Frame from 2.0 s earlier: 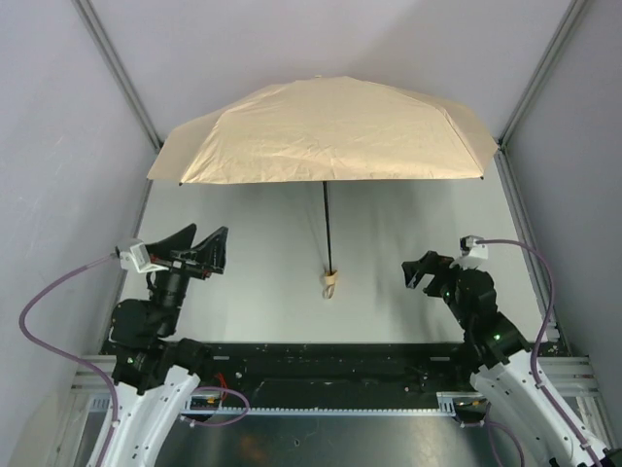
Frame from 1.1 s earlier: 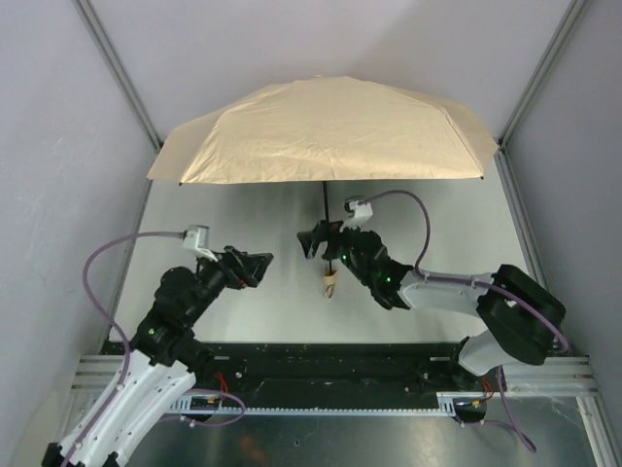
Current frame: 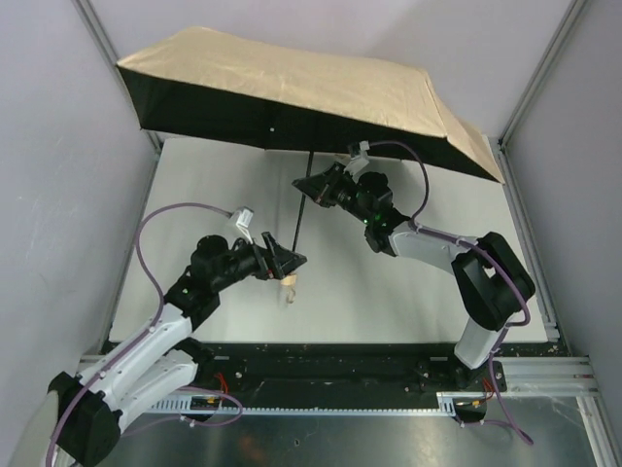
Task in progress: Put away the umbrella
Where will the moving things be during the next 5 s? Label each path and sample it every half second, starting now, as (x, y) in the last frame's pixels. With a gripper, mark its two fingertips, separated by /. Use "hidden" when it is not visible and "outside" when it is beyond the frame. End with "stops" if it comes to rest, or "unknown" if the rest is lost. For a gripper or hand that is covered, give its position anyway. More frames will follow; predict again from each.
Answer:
beige folding umbrella: (307, 107) (306, 101) (304, 100) (297, 97) (306, 97) (309, 97) (333, 116) (367, 119) (362, 111) (364, 150) (349, 163)
robot's left gripper: (285, 256)/(305, 258) (312, 259)/(312, 259) (309, 266)/(310, 266) (306, 262)/(307, 262) (306, 259)/(307, 259) (306, 253)/(306, 253) (300, 257)/(301, 257) (303, 252)/(311, 254) (313, 258)/(313, 258) (306, 293)/(306, 293) (307, 254)/(308, 254)
robot's right gripper: (295, 182)/(295, 182) (292, 182)/(293, 183) (314, 122)/(326, 135) (297, 84)/(316, 98) (314, 88)/(328, 100) (317, 86)/(322, 90) (312, 115)/(317, 118) (307, 132)/(310, 135) (297, 118)/(300, 120) (308, 167)/(312, 168) (284, 202)/(288, 203)

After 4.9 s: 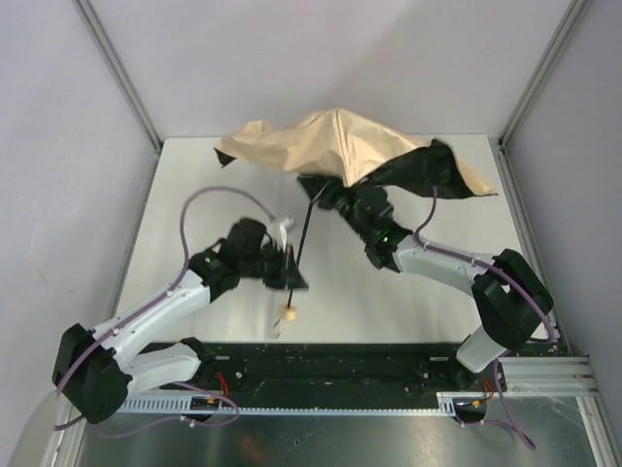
beige folding umbrella: (350, 161) (343, 173) (356, 182) (351, 203) (349, 209) (344, 212) (328, 219) (323, 230) (311, 229) (283, 214) (277, 220)
robot's left gripper: (306, 282)/(306, 283) (303, 237)/(308, 237) (279, 258)/(290, 282) (263, 170)/(285, 176) (269, 200)/(290, 199) (305, 197)/(320, 199) (310, 197)/(310, 197) (298, 210)/(298, 210) (292, 197)/(292, 197) (273, 174)/(273, 174) (281, 196)/(281, 196)
robot's right gripper: (298, 178)/(302, 180) (281, 207)/(284, 207) (323, 191)/(327, 189) (331, 231)/(333, 225) (328, 231)/(330, 225) (323, 236)/(325, 229) (317, 249)/(326, 232) (330, 294)/(345, 269) (316, 286)/(332, 265) (338, 293)/(350, 265) (309, 258)/(314, 245)

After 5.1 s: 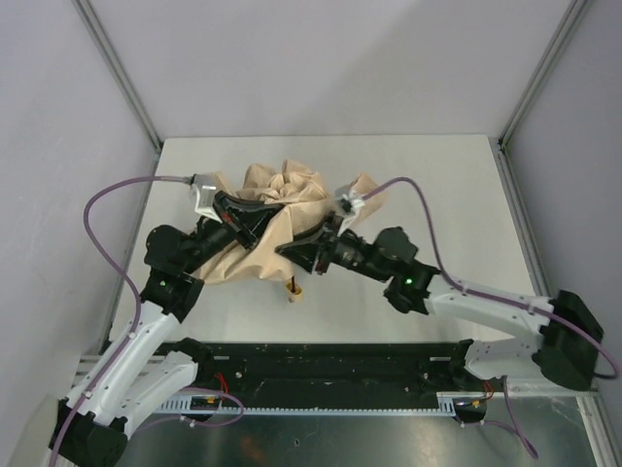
beige folding umbrella: (278, 224) (282, 220) (287, 229) (285, 227) (279, 229) (289, 234) (308, 235) (301, 231) (285, 229) (273, 237) (279, 245)
robot's left gripper: (283, 203)/(283, 203) (274, 208)/(274, 208) (276, 226)/(276, 226) (270, 225)/(270, 225) (255, 204)/(255, 204) (278, 227)/(278, 227) (277, 230)/(277, 230) (258, 198)/(258, 198) (247, 191)/(247, 191) (268, 221)/(268, 221) (273, 235)/(273, 235)
robot's right gripper: (277, 248)/(280, 242) (314, 281)/(327, 254) (391, 214)/(419, 215) (362, 227)/(368, 228) (321, 275)/(321, 275) (342, 267)/(356, 258) (396, 270)/(418, 264) (370, 279)/(387, 275) (388, 256)/(404, 257) (398, 226)/(418, 214) (374, 262)/(386, 237)

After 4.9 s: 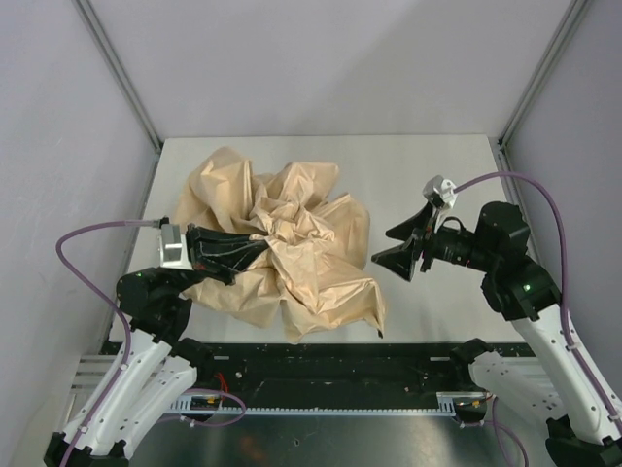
beige folding umbrella: (279, 245) (278, 243) (281, 238) (286, 241) (290, 243) (284, 223) (279, 206) (278, 204) (279, 206) (279, 210) (284, 222)
robot's left gripper: (273, 235)/(273, 235) (273, 232)/(273, 232) (287, 227)/(287, 227) (312, 233)/(312, 233) (291, 217)/(291, 217) (276, 200)/(276, 200) (267, 178)/(267, 178) (257, 166)/(257, 166) (246, 159)/(246, 159) (241, 159)/(241, 159) (239, 151)/(239, 151)
robot's right gripper: (373, 255)/(386, 232) (367, 293)/(375, 268) (333, 253)/(333, 253) (319, 231)/(326, 224) (339, 239)/(362, 220) (352, 237)/(367, 244) (323, 239)/(324, 249) (325, 241)/(325, 241) (313, 294)/(309, 291) (319, 324)/(297, 296) (335, 269)/(352, 252)

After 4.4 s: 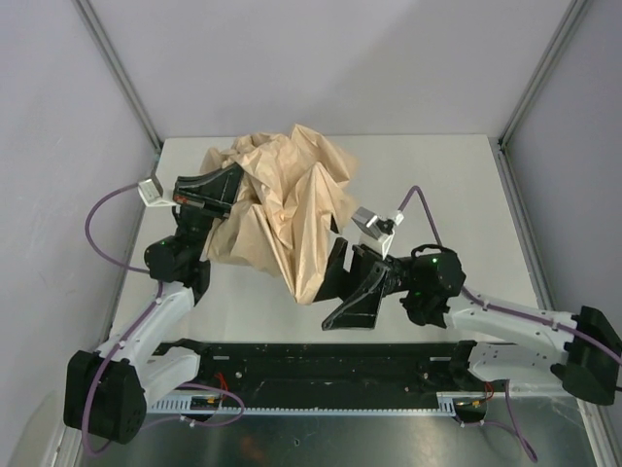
beige folding umbrella: (279, 208) (283, 221) (288, 233) (291, 253) (295, 258) (296, 252) (298, 249) (296, 251) (319, 260) (347, 254) (339, 269)
robot's left gripper: (241, 159)/(241, 159) (238, 152)/(238, 152) (265, 176)/(265, 176) (285, 204)/(285, 204) (305, 228)/(305, 228) (316, 234)/(316, 234) (324, 229)/(324, 229) (321, 222)/(321, 222) (265, 181)/(278, 210) (274, 228)/(280, 242) (353, 246)/(353, 249)
robot's right gripper: (321, 323)/(298, 299) (332, 272)/(346, 254) (405, 233)/(437, 219) (336, 270)/(350, 239) (296, 269)/(304, 240) (288, 264)/(297, 237) (290, 264)/(293, 235) (289, 254)/(289, 245) (308, 272)/(310, 263) (339, 247)/(342, 241) (331, 271)/(331, 265)

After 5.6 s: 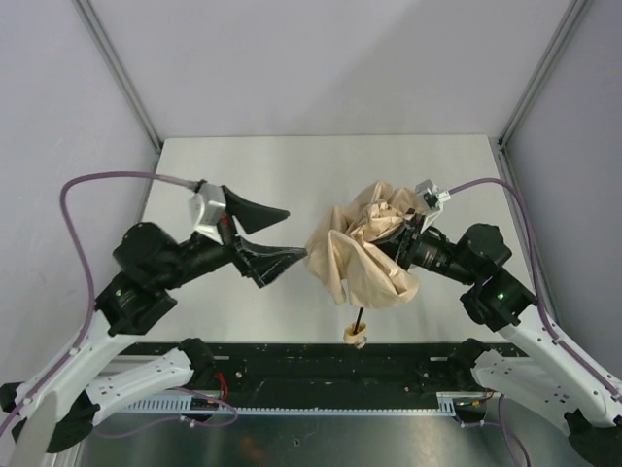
beige folding umbrella: (365, 249) (371, 245) (376, 244) (372, 246) (367, 271) (379, 252) (402, 231) (407, 228) (404, 233) (401, 239) (381, 266)
robot's left gripper: (292, 212)/(309, 246) (295, 246)/(313, 274) (320, 257)/(331, 269) (305, 240)/(305, 240) (330, 250)/(330, 250) (268, 214)/(295, 230) (317, 230)/(340, 237) (342, 238)/(356, 247) (329, 244)/(345, 264) (342, 259)/(356, 273) (329, 290)/(329, 290)
robot's right gripper: (352, 247)/(355, 242) (366, 232)/(367, 228) (368, 237)/(367, 233) (377, 242)/(379, 238) (345, 293)/(344, 287) (348, 243)/(354, 241) (366, 228)/(374, 226) (368, 233)/(377, 230) (371, 238)/(379, 234) (364, 243)/(372, 240) (361, 257)/(367, 254)

